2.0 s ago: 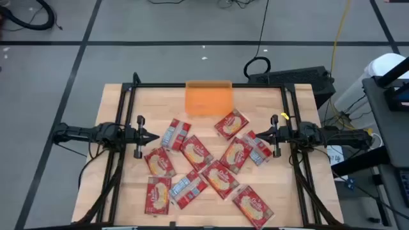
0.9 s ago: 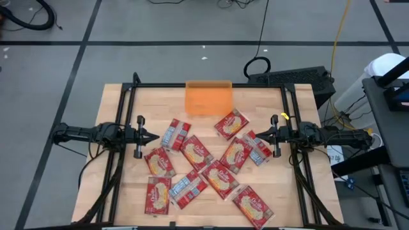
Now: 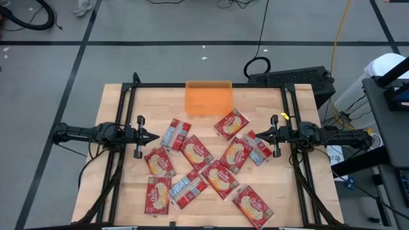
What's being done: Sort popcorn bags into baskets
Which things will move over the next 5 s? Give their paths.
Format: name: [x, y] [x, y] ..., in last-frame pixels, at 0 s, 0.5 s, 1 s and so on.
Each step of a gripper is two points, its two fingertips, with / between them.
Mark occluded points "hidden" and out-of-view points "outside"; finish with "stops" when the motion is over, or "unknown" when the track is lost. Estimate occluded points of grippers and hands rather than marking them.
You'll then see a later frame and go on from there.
robot's right gripper: [255, 137]/[255, 137] [255, 137]/[255, 137] [255, 137]/[255, 137] [255, 137]/[255, 137] [255, 137]/[255, 137] [257, 133]/[257, 133] [261, 123]/[261, 123] [242, 117]/[243, 114] [236, 124]/[238, 119] [243, 116]/[246, 109] [241, 111]/[247, 105]

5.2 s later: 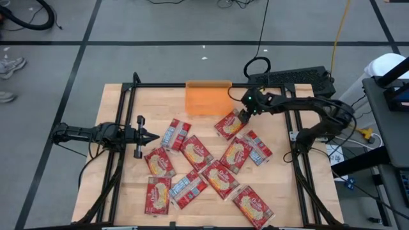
red popcorn bag: [231, 124] [229, 126] [225, 134] [222, 140] [220, 146] [219, 152] [219, 154] [217, 148] [213, 138] stops
robot's left gripper: [160, 137]/[160, 138] [160, 137]/[160, 138] [160, 135]/[160, 136] [163, 130]/[163, 131] [175, 133]/[176, 141] [201, 133]/[204, 146] [214, 143]/[213, 152] [215, 144]/[215, 144] [207, 136]/[207, 137] [206, 136]/[207, 137] [202, 128]/[205, 138]
robot's right gripper: [240, 113]/[245, 108] [236, 120]/[239, 116] [234, 124]/[234, 124] [227, 132]/[227, 132] [223, 139]/[223, 139] [221, 146]/[221, 146] [220, 150]/[220, 150] [223, 140]/[224, 138] [216, 140]/[220, 129] [210, 139]/[212, 132] [218, 136]/[219, 135]

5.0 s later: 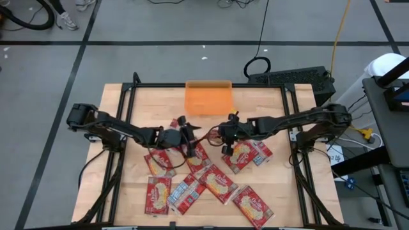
red popcorn bag: [214, 135] [214, 130] [214, 126] [213, 126] [212, 125] [210, 119] [211, 114] [212, 110] stops
robot's left gripper: [202, 128]/[205, 138] [196, 130]/[199, 139] [202, 123]/[204, 131] [209, 120]/[210, 131] [210, 124]/[210, 125] [204, 116]/[204, 117] [208, 116]/[208, 117] [208, 109]/[209, 111] [208, 110]/[208, 111] [208, 111]/[208, 112] [206, 103]/[206, 105]
robot's right gripper: [218, 136]/[219, 135] [221, 132]/[221, 130] [219, 125]/[219, 124] [217, 127]/[217, 126] [214, 124]/[214, 122] [226, 120]/[229, 113] [223, 121]/[227, 113] [225, 117]/[228, 108] [225, 116]/[228, 108] [224, 114]/[228, 104] [224, 109]/[225, 104]

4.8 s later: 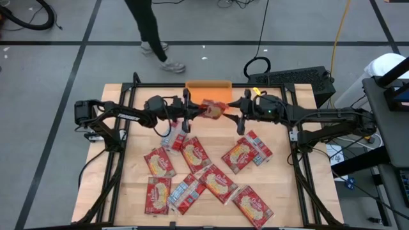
red popcorn bag: [212, 109] [211, 107] [210, 104] [209, 104] [209, 105] [210, 101] [216, 86] [217, 90] [220, 96] [218, 98] [218, 99]
robot's left gripper: [207, 107]/[207, 109] [206, 104]/[206, 106] [205, 102]/[205, 103] [205, 102]/[205, 104] [204, 102]/[205, 104] [202, 95]/[203, 101] [192, 97]/[195, 106] [195, 107]/[197, 117] [196, 113]/[198, 123] stops
robot's right gripper: [224, 113]/[226, 105] [222, 107]/[222, 107] [222, 110]/[223, 107] [218, 109]/[220, 99] [216, 105]/[216, 101] [218, 96]/[218, 96] [220, 81]/[220, 81] [218, 83]/[218, 83] [221, 88]/[221, 88] [221, 87]/[222, 83] [212, 94]/[214, 90]

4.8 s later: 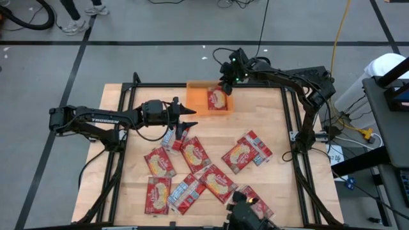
red and blue popcorn bag: [176, 135] [176, 135] [176, 135] [176, 135] [176, 135] [176, 135] [176, 135] [176, 133] [176, 130] [177, 129] [185, 117]
robot's left gripper: [196, 113]/[198, 123] [196, 113]/[198, 123] [197, 114]/[198, 125] [197, 114]/[198, 125] [187, 123]/[189, 132] [180, 144]/[181, 154] [176, 142]/[177, 155] [176, 145]/[176, 151] [175, 139]/[175, 139] [170, 127]/[171, 127] [179, 115]/[179, 116]
robot's right gripper: [218, 85]/[219, 81] [211, 100]/[212, 99] [218, 101]/[218, 101] [223, 99]/[223, 99] [217, 99]/[217, 99] [215, 121]/[215, 121] [216, 127]/[216, 127] [217, 127]/[217, 127] [217, 127]/[217, 127] [210, 127]/[212, 120] [207, 121]/[210, 114]

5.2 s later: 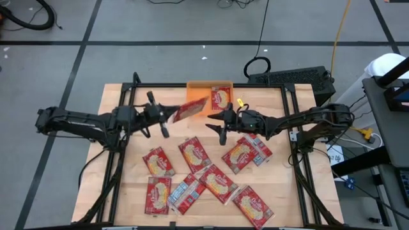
red and blue popcorn bag: [190, 109] [196, 102] [197, 98] [198, 100] [198, 103] [199, 108] [204, 118] [206, 121] [204, 116] [202, 109] [201, 104]
robot's left gripper: [180, 105]/[180, 105] [188, 95]/[188, 95] [188, 92]/[188, 92] [189, 94]/[189, 94] [190, 97]/[190, 97] [190, 96]/[191, 99] [186, 97]/[189, 107] [204, 113]/[205, 122] [207, 117]/[207, 117] [200, 110]/[200, 110] [197, 102]/[197, 103]
robot's right gripper: [206, 124]/[208, 117] [199, 122]/[200, 116] [198, 115]/[198, 108] [199, 115]/[199, 106] [203, 110]/[202, 101] [200, 107]/[200, 107] [209, 120]/[209, 119] [208, 121]/[209, 120] [208, 118]/[209, 117] [211, 120]/[213, 113] [216, 114]/[218, 106]

